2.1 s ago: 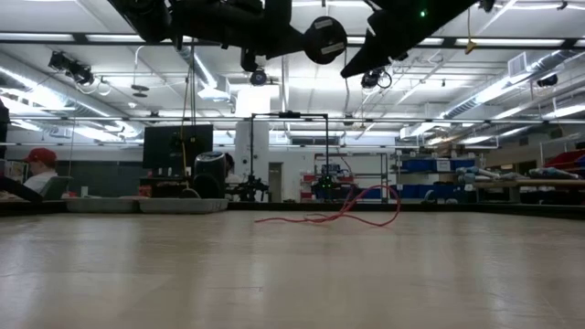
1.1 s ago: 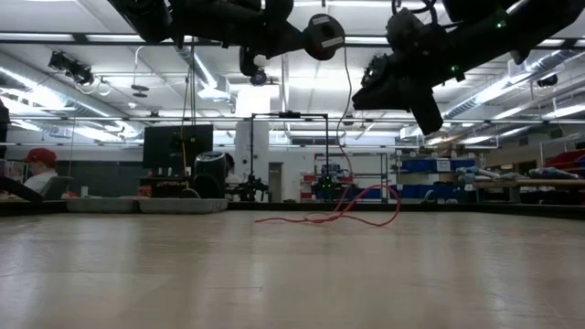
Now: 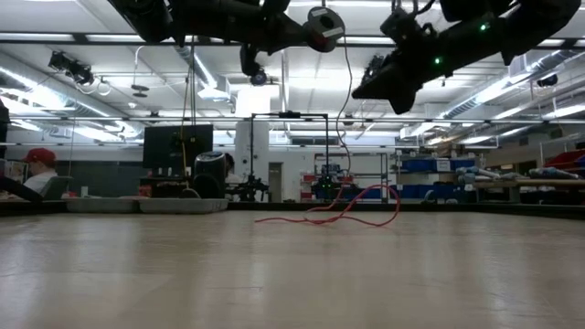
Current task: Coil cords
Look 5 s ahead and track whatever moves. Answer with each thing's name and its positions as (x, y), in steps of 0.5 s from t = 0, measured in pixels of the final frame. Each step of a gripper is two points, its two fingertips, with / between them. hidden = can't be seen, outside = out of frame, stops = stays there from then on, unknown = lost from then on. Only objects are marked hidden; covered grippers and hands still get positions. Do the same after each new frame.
black wire spool: (324, 29) (323, 28) (322, 27) (323, 25) (327, 24) (331, 23) (333, 22) (335, 20) (336, 21) stops
robot's left gripper: (311, 35)/(311, 35) (315, 28)/(315, 28) (311, 34)/(311, 34) (310, 32)/(310, 32) (318, 30)/(318, 30) (319, 29)/(319, 29) (322, 25)/(322, 25) (322, 24)/(322, 24) (323, 24)/(323, 24) (323, 26)/(323, 26) (321, 33)/(321, 33)
robot's right gripper: (352, 93)/(353, 92) (346, 107)/(347, 107) (351, 90)/(351, 90) (358, 69)/(358, 67) (353, 88)/(352, 82) (356, 114)/(350, 104) (345, 89)/(346, 83) (366, 100)/(369, 97) (362, 124)/(364, 122) (372, 100)/(373, 100) (376, 113)/(377, 114)

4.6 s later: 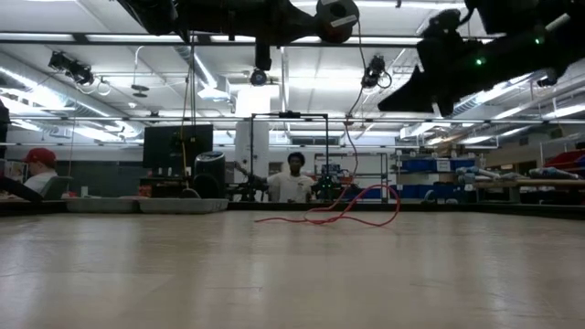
black wire spool: (337, 21) (336, 25) (334, 29) (333, 28) (333, 24) (329, 22) (324, 37) (320, 59) (316, 82) (315, 93) (324, 105)
red wire: (351, 181) (351, 182) (350, 183) (349, 183) (347, 181) (346, 180) (344, 182) (340, 184) (336, 187) (336, 189) (338, 192)
robot's left gripper: (323, 26)/(323, 26) (321, 35)/(321, 35) (319, 37)/(319, 37) (320, 36)/(320, 36) (320, 35)/(320, 35) (319, 22)/(319, 22) (316, 30)/(316, 30) (307, 62)/(307, 62) (303, 80)/(303, 80) (302, 96)/(302, 96) (310, 103)/(310, 103)
robot's right gripper: (377, 105)/(378, 105) (373, 110)/(373, 112) (364, 94)/(365, 95) (357, 101)/(359, 101) (352, 103)/(353, 103) (342, 84)/(343, 84) (335, 94)/(335, 94) (312, 104)/(312, 104) (303, 107)/(303, 107) (304, 108)/(304, 108) (306, 95)/(306, 95)

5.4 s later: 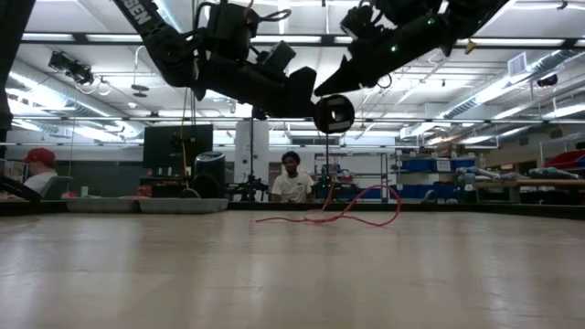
black wire spool: (334, 114) (324, 113) (314, 110) (318, 91) (322, 76) (326, 68) (327, 65) stops
robot's left gripper: (322, 112)/(322, 112) (313, 110)/(313, 110) (302, 106)/(302, 106) (305, 96)/(305, 96) (308, 79)/(308, 79) (314, 70)/(314, 70) (315, 69)/(315, 69) (316, 70)/(316, 70) (315, 75)/(315, 75) (316, 72)/(316, 72) (317, 70)/(317, 70)
robot's right gripper: (314, 95)/(314, 95) (335, 97)/(335, 97) (342, 103)/(343, 103) (342, 111)/(342, 111) (348, 116)/(347, 114) (346, 128)/(343, 120) (344, 129)/(345, 125) (337, 130)/(340, 127) (347, 98)/(351, 95) (345, 93)/(349, 89) (344, 94)/(347, 91)

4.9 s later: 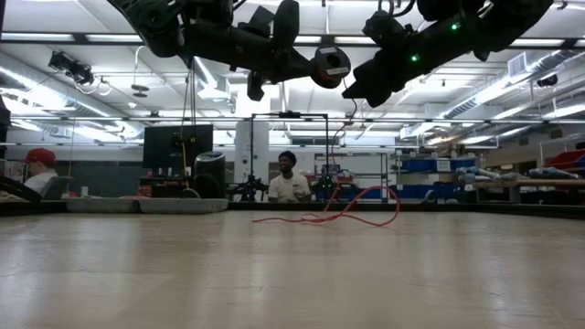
robot's left gripper: (317, 70)/(317, 70) (318, 67)/(318, 67) (318, 67)/(318, 67) (319, 67)/(319, 67) (317, 63)/(317, 63) (317, 66)/(317, 66) (317, 72)/(317, 72) (321, 66)/(321, 66) (323, 61)/(323, 61) (325, 56)/(325, 56) (325, 53)/(325, 53)
robot's right gripper: (343, 94)/(347, 91) (344, 96)/(344, 96) (351, 112)/(351, 112) (349, 122)/(349, 122) (344, 119)/(344, 119) (327, 128)/(327, 128) (358, 115)/(360, 113) (364, 90)/(366, 91) (350, 88)/(352, 89) (348, 99)/(349, 99) (349, 113)/(349, 113)

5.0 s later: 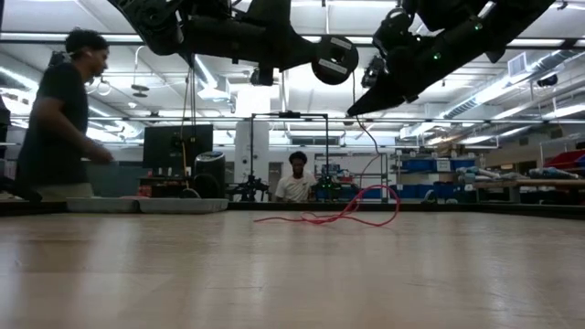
black wire spool: (335, 60) (335, 62) (337, 56) (338, 53) (337, 55) (335, 62) (335, 70) (338, 51) (341, 32) (333, 25) (333, 24)
red wire: (355, 190) (355, 189) (354, 188) (354, 187) (354, 188) (355, 188) (356, 189) (352, 186) (348, 183) stops
robot's left gripper: (325, 53)/(325, 53) (325, 56)/(325, 56) (329, 47)/(329, 47) (330, 46)/(330, 46) (330, 46)/(330, 46) (329, 51)/(329, 51) (326, 56)/(329, 52) (315, 58)/(319, 52) (334, 66)/(337, 57) (346, 73)/(350, 64) (345, 85)/(345, 84)
robot's right gripper: (349, 113)/(349, 113) (366, 100)/(366, 102) (371, 25)/(370, 32) (352, 34)/(351, 41) (334, 41)/(333, 47) (331, 59)/(331, 59) (332, 64)/(332, 64) (349, 47)/(349, 47) (348, 27)/(348, 27) (336, 15)/(336, 15) (336, 13)/(336, 13)

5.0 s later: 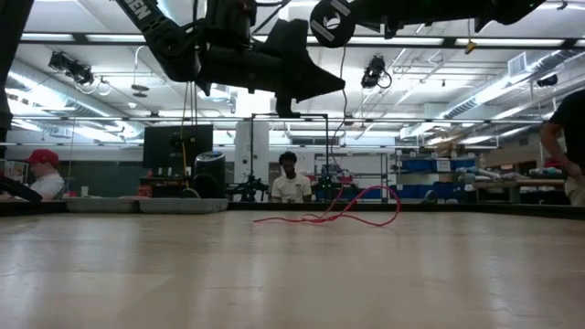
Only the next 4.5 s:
black wire spool: (333, 24) (341, 42) (340, 68) (336, 85) (328, 89) (322, 90) (321, 86) (320, 83) (321, 80) (323, 74)
red wire: (345, 182) (338, 185) (336, 184) stops
robot's left gripper: (345, 85)/(345, 84) (324, 85)/(324, 85) (319, 75)/(319, 75) (321, 65)/(321, 65) (327, 61)/(327, 61) (328, 64)/(328, 64) (328, 64)/(330, 62) (328, 64)/(330, 61) (329, 63)/(333, 57) (337, 69)/(341, 62)
robot's right gripper: (336, 13)/(336, 13) (342, 29)/(342, 29) (343, 61)/(343, 61) (339, 72)/(339, 72) (326, 77)/(326, 77) (324, 78)/(324, 78) (323, 73)/(323, 73) (322, 70)/(322, 70) (322, 69)/(322, 69) (321, 63)/(321, 63)

